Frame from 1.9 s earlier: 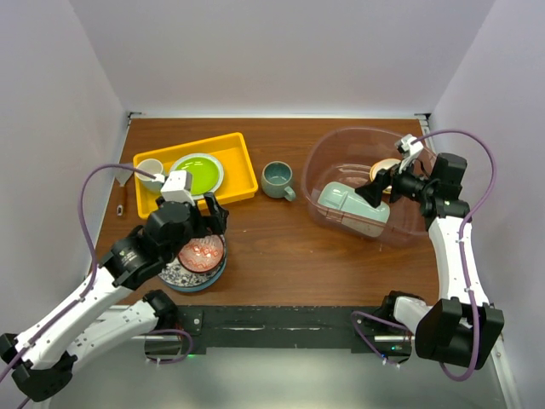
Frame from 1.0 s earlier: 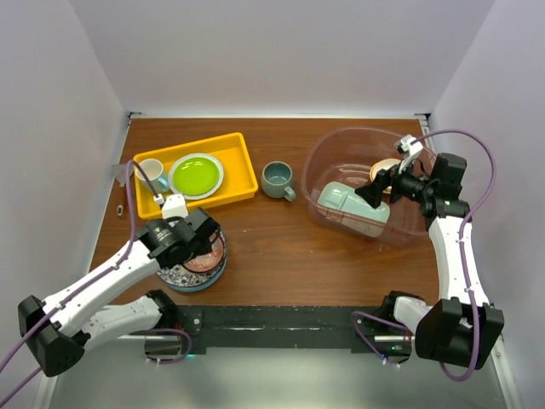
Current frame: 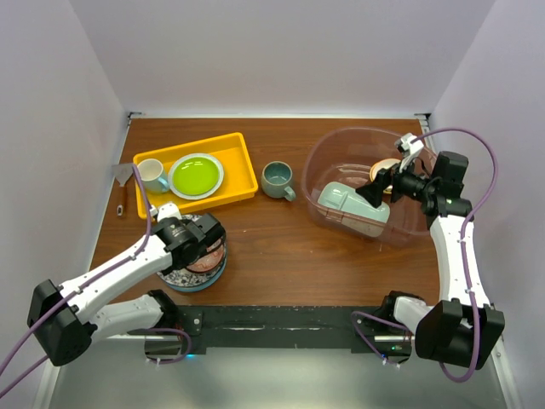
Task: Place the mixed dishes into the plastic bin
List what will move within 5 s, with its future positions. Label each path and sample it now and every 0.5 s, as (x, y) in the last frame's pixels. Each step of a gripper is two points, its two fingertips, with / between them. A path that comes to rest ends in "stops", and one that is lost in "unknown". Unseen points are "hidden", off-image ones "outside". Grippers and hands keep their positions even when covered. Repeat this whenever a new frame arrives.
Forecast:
robot's left gripper: (168, 265)/(191, 253) (170, 264)/(188, 254) (171, 263)/(187, 254) (170, 263)/(186, 254) (175, 261)/(185, 256) stops

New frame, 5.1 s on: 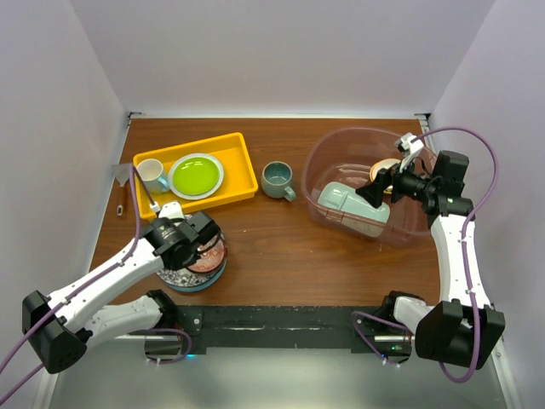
red and blue patterned bowl: (205, 254) (203, 257) (200, 259) (199, 260) (200, 258) (200, 249) (201, 236) (215, 220) (254, 220) (291, 237) (295, 256)
robot's left gripper: (180, 261)/(183, 260) (181, 259)/(186, 257) (182, 257)/(196, 254) (213, 249)/(238, 252) (222, 257)/(233, 259) (225, 254)/(227, 254) (220, 233)/(220, 233) (230, 228)/(230, 228) (258, 228)/(258, 228) (293, 254)/(293, 254) (287, 275)/(287, 275)
robot's right gripper: (357, 190)/(377, 176) (357, 190)/(377, 176) (357, 190)/(376, 177) (357, 190)/(376, 177) (357, 190)/(376, 177) (357, 190)/(377, 176) (357, 190)/(377, 176) (357, 190)/(376, 177) (354, 195)/(370, 180) (338, 226)/(341, 199) (322, 265)/(307, 233)

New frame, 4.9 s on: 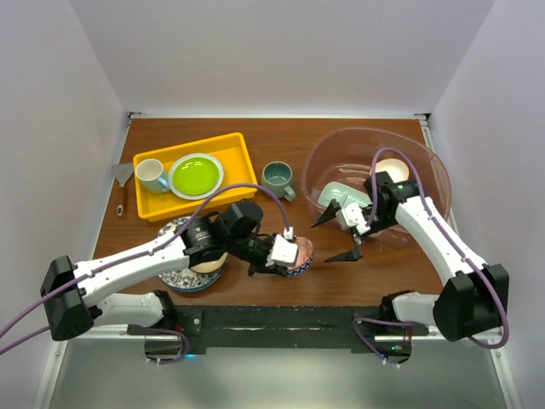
red and blue patterned bowl: (295, 256) (293, 257) (292, 260) (296, 248) (331, 202) (391, 163) (391, 162) (389, 168) (389, 172) stops
robot's left gripper: (287, 274)/(287, 274) (282, 274)/(282, 274) (282, 276)/(281, 276) (281, 227)/(277, 265) (229, 199)/(251, 229) (212, 199)/(240, 221) (210, 198)/(238, 219) stops
robot's right gripper: (324, 260)/(311, 227) (318, 280)/(301, 259) (305, 277)/(305, 277) (307, 271)/(306, 271) (331, 212)/(331, 211) (377, 166)/(378, 165) (377, 169)/(377, 169) (375, 171)/(376, 171) (367, 175)/(382, 168) (350, 177)/(372, 157) (340, 208)/(355, 182)

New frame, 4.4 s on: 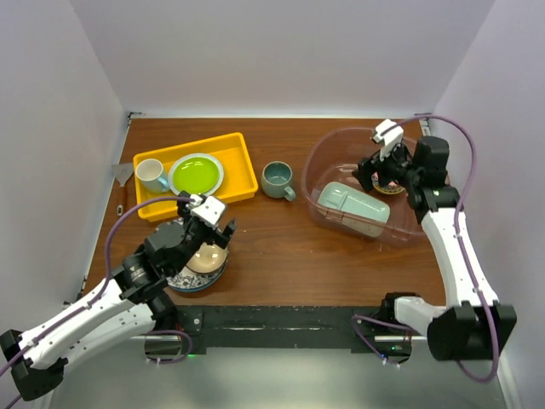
dark bowl with beige interior: (204, 254) (204, 254) (204, 254) (204, 254) (205, 254) (208, 249) (223, 235) (247, 228) (274, 232) (283, 235) (285, 229)
robot's left gripper: (206, 197)/(235, 217) (208, 198)/(236, 217) (217, 212)/(245, 226) (218, 239)/(245, 244) (221, 255)/(228, 256) (223, 253)/(226, 254) (237, 245)/(240, 247) (263, 245)/(265, 248) (286, 258)/(287, 261) (293, 260)/(293, 263) (296, 248)/(297, 251)
robot's right gripper: (353, 172)/(375, 155) (340, 208)/(356, 182) (341, 208)/(356, 182) (341, 208)/(357, 183) (341, 208)/(356, 183) (341, 209)/(356, 183) (341, 209)/(356, 183) (339, 214)/(352, 188) (317, 212)/(324, 186) (294, 225)/(304, 201) (292, 213)/(293, 212)

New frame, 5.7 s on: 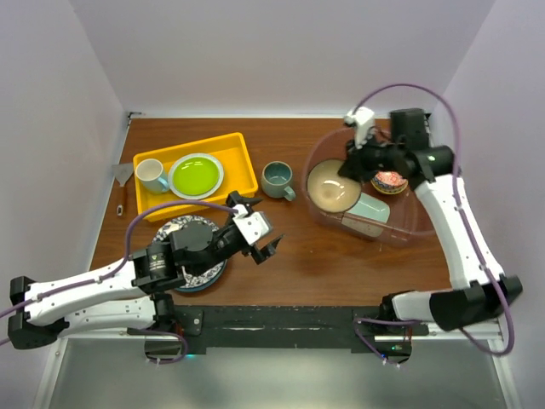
dark bowl with beige interior: (334, 186) (381, 159) (398, 148) (395, 162) (394, 165) stops
robot's left gripper: (262, 200)/(284, 233) (226, 208)/(250, 233) (221, 206)/(246, 230) (218, 205)/(244, 229) (218, 204)/(243, 228) (217, 204)/(243, 228) (215, 203)/(241, 226) (216, 207)/(243, 229) (210, 216)/(240, 227) (208, 223)/(239, 231) (207, 227)/(238, 234)
robot's right gripper: (339, 172)/(341, 171) (395, 156)/(397, 156) (415, 152)/(417, 153) (410, 170)/(412, 171) (409, 166)/(416, 170) (414, 144)/(433, 152) (383, 160)/(403, 153) (368, 176)/(386, 164) stops

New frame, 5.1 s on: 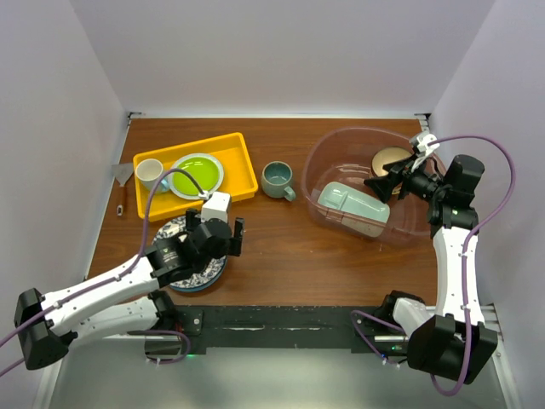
blue and white floral plate: (190, 251) (190, 251) (190, 251) (190, 251) (190, 251) (191, 252) (193, 252) (194, 252) (196, 251) (201, 247) (204, 243)
robot's left gripper: (207, 229)/(238, 235) (204, 233)/(235, 238) (205, 237)/(233, 238) (208, 245)/(235, 247) (218, 252)/(240, 256) (224, 252)/(235, 254) (231, 250)/(239, 252) (224, 250)/(238, 254) (226, 248)/(230, 249) (230, 243)/(233, 244) (230, 232)/(233, 233)

